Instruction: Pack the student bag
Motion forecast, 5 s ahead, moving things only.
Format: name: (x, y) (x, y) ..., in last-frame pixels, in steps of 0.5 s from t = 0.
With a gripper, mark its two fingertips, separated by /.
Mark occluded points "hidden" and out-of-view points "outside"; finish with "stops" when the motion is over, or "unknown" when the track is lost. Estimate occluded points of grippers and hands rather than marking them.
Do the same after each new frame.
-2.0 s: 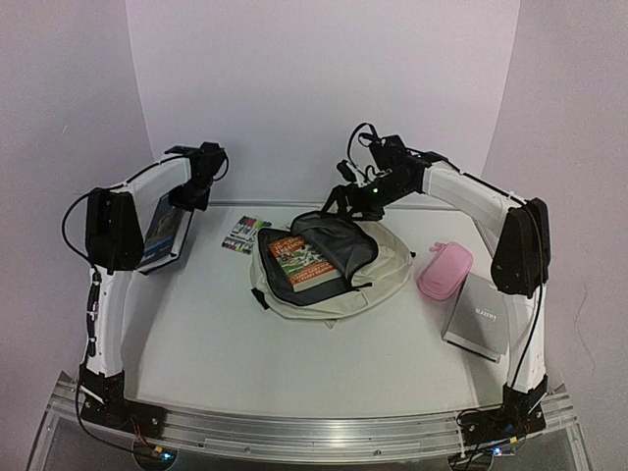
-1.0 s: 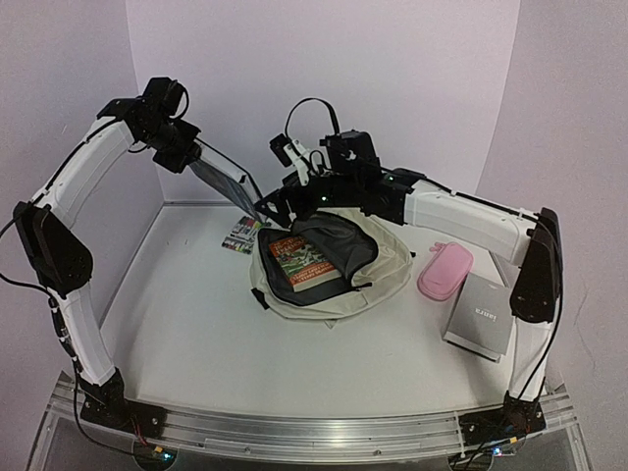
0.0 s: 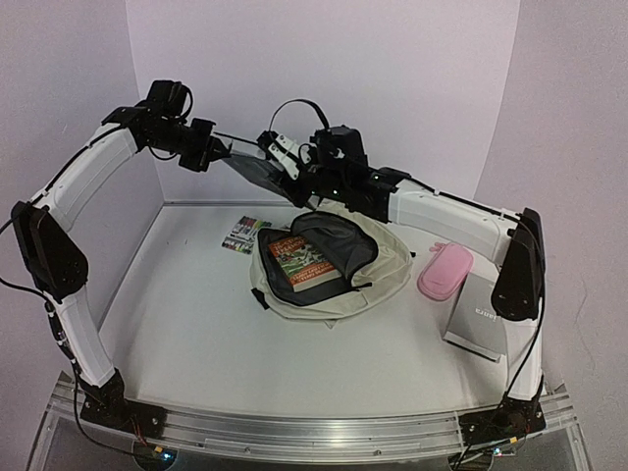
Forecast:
dark blue Humor book: (266, 172) (276, 174) (286, 176) (284, 176) (267, 182) (245, 200) (230, 221) (231, 238) (243, 247) (258, 245) (279, 240)
cream backpack: (331, 264) (331, 264) (331, 264) (331, 264) (331, 264) (331, 264) (331, 264) (330, 262) (328, 258) (325, 255) (322, 254)
robot's left gripper: (230, 155)/(231, 154) (207, 161)/(223, 124) (226, 185)/(234, 153) (237, 190)/(238, 168) (228, 184)/(228, 180) (207, 198)/(207, 194) (193, 223)/(194, 219) (191, 238)/(192, 233) (203, 252)/(203, 248) (219, 252)/(220, 248) (237, 240)/(238, 236)
robot's right gripper: (271, 177)/(282, 164) (303, 172)/(308, 170) (324, 160)/(325, 163) (321, 158)/(321, 162) (328, 167)/(335, 188) (328, 209)/(349, 205) (310, 248)/(329, 237) (324, 246)/(324, 245) (321, 229)/(321, 229) (318, 220)/(318, 220) (315, 214)/(315, 214)

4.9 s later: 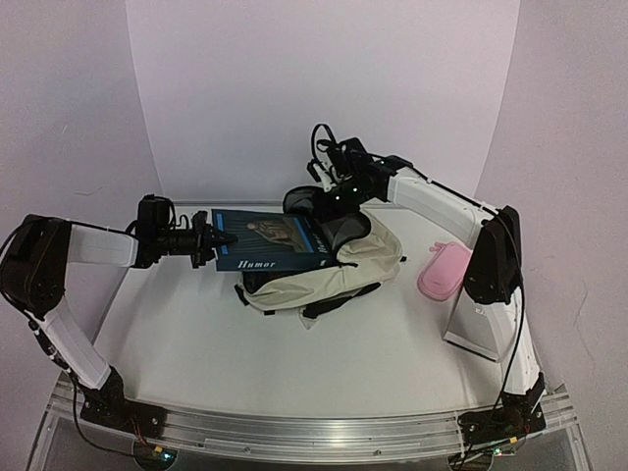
dark blue Humor book: (273, 241) (302, 236) (317, 238) (313, 238) (307, 246) stops
gray ianra book: (481, 316) (481, 316) (481, 316) (481, 316) (481, 316) (481, 316) (481, 316) (461, 311) (442, 306) (434, 304) (430, 302)
pink pencil case: (446, 271) (446, 271) (446, 271) (446, 271) (446, 271) (446, 271) (446, 271) (436, 266) (427, 261) (426, 256) (426, 253)
robot's left gripper: (235, 242)/(235, 239) (270, 237)/(271, 234) (286, 247)/(294, 231) (255, 249)/(280, 224) (238, 242)/(267, 221) (238, 233)/(266, 216) (244, 238)/(272, 220) (243, 238)/(271, 220) (242, 238)/(271, 220) stops
robot's right gripper: (315, 214)/(315, 214) (314, 210)/(314, 210) (323, 198)/(323, 198) (322, 195)/(326, 194) (341, 213)/(363, 211) (438, 216)/(466, 217) (503, 293)/(521, 275) (516, 327)/(522, 304) (474, 340)/(476, 315) (453, 281)/(467, 269) (457, 293)/(473, 291)

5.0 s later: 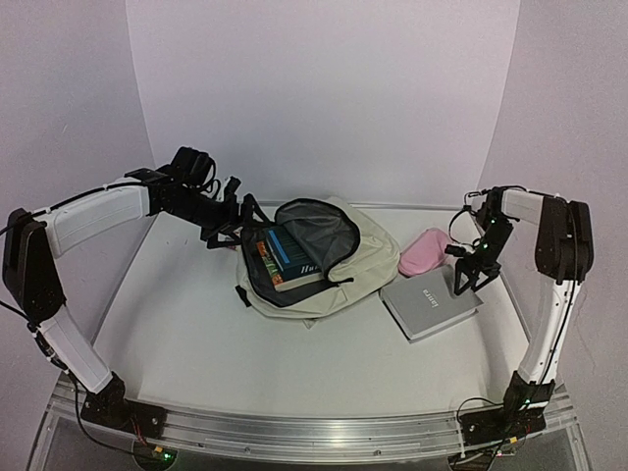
gray ianra book: (430, 302) (427, 304) (424, 305) (423, 305) (418, 306) (410, 302) (405, 287) (369, 268) (348, 259) hidden hidden
robot's left gripper: (241, 242)/(270, 225) (241, 239)/(270, 223) (244, 235)/(271, 219) (244, 231)/(272, 216) (244, 225)/(272, 210) (246, 228)/(274, 213) (272, 227)/(294, 217) (326, 248)/(339, 248) (336, 254)/(342, 256) (301, 210)/(305, 211) (269, 154)/(276, 161)
robot's right gripper: (457, 293)/(473, 290) (458, 291)/(467, 291) (463, 255)/(468, 255) (455, 283)/(469, 282) (450, 294)/(455, 295) (457, 273)/(457, 273) (443, 252)/(443, 252) (413, 229)/(413, 229) (398, 219)/(398, 219) (400, 164)/(419, 171) (394, 179)/(417, 203)

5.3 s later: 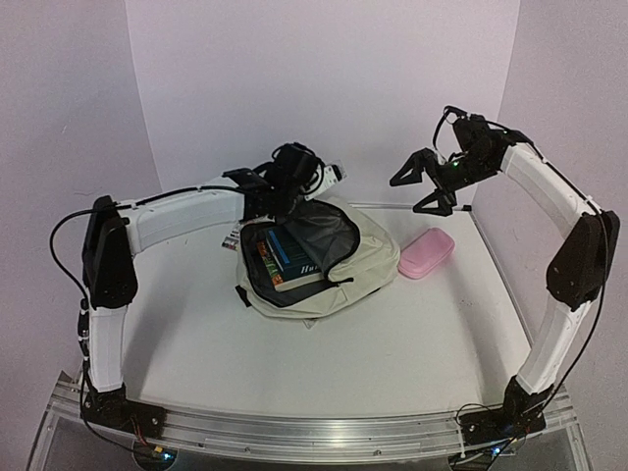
gray ianra book: hidden (286, 249) (283, 252) (276, 256) (273, 258) (275, 253) (275, 240) (268, 236) (231, 219) (230, 233) (240, 238)
robot's left gripper: (293, 184)/(300, 198) (325, 222)/(341, 253) (231, 221)/(264, 219) (202, 281)/(230, 261) (215, 272)/(234, 248) (233, 268)/(249, 244) (240, 234)/(244, 224) (232, 231)/(235, 225) (194, 220)/(196, 214) (190, 234)/(192, 228) (198, 237)/(199, 231)
robot's right gripper: (391, 184)/(413, 209) (377, 189)/(399, 213) (329, 202)/(354, 212) (318, 244)/(336, 249) (319, 252)/(335, 256) (320, 251)/(336, 255) (324, 244)/(341, 248) (322, 227)/(345, 229) (299, 235)/(321, 226) (306, 253)/(321, 244) (313, 241)/(313, 241)

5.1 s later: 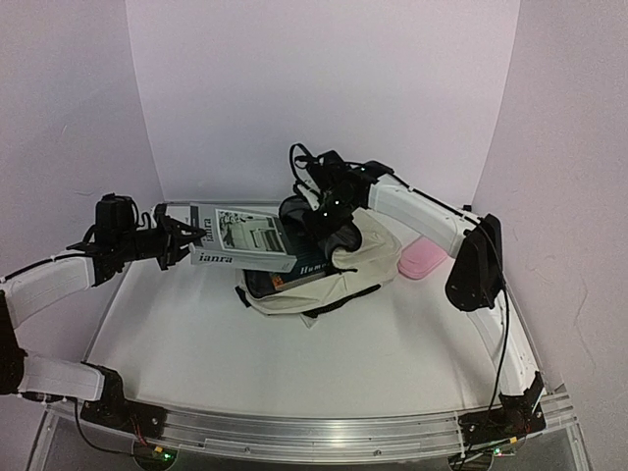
dark blue Humor book: (307, 246) (306, 244) (301, 246) (299, 250) (298, 253) (297, 255) stops
gray ianra book: (241, 238) (259, 241) (300, 237) (294, 242) (297, 250) (309, 248) (313, 247) stops
cream backpack: (320, 258) (318, 255) (312, 257) (310, 260) (308, 262) stops
orange paperback book: (294, 262) (292, 260) (287, 262) (285, 265) (284, 268) (283, 269) stops
robot's left gripper: (203, 238)/(204, 232) (224, 243)/(224, 238) (269, 241)/(271, 230) (259, 246)/(272, 227) (261, 260)/(267, 252) (285, 251)/(295, 236) (238, 236)/(264, 213) (229, 237)/(259, 217) (222, 235)/(254, 216) (221, 225)/(255, 207) (219, 222)/(253, 204)
robot's right gripper: (314, 232)/(314, 232) (313, 216)/(313, 216) (307, 216)/(307, 216) (306, 218)/(306, 218) (304, 221)/(304, 221) (302, 220)/(302, 220) (305, 221)/(329, 217) (393, 187)/(424, 198) (432, 232)/(458, 252) (431, 249)/(447, 269) (428, 243)/(433, 251)

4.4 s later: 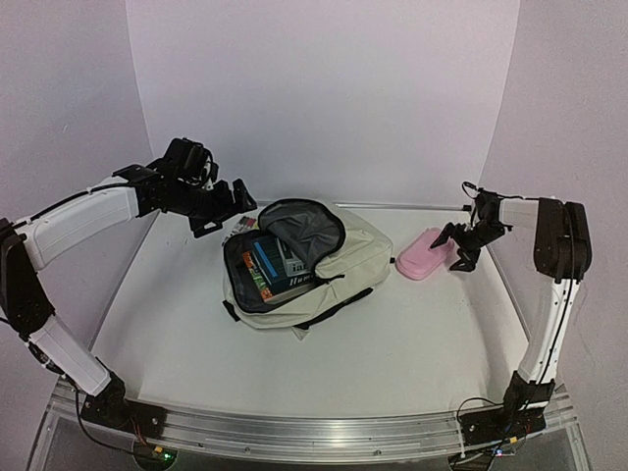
pink pencil case: (426, 253) (420, 248) (419, 235) (398, 177) (372, 155) (338, 149) (323, 158) (319, 162) (314, 168) (271, 177) (236, 219)
robot's left gripper: (222, 225)/(255, 207) (219, 223)/(253, 205) (222, 211)/(255, 194) (223, 189)/(252, 165) (236, 177)/(255, 140) (261, 154)/(265, 110) (279, 165)/(282, 129) (282, 170)/(284, 144) (279, 170)/(281, 153) (237, 184)/(240, 170) (195, 221)/(201, 212)
robot's right gripper: (432, 247)/(451, 268) (428, 244)/(434, 256) (431, 229)/(435, 236) (425, 158)/(432, 160) (383, 156)/(392, 150) (352, 149)/(359, 140) (329, 164)/(334, 155) (323, 169)/(327, 160) (321, 170)/(325, 161) (321, 199)/(342, 156) (321, 252)/(344, 232)

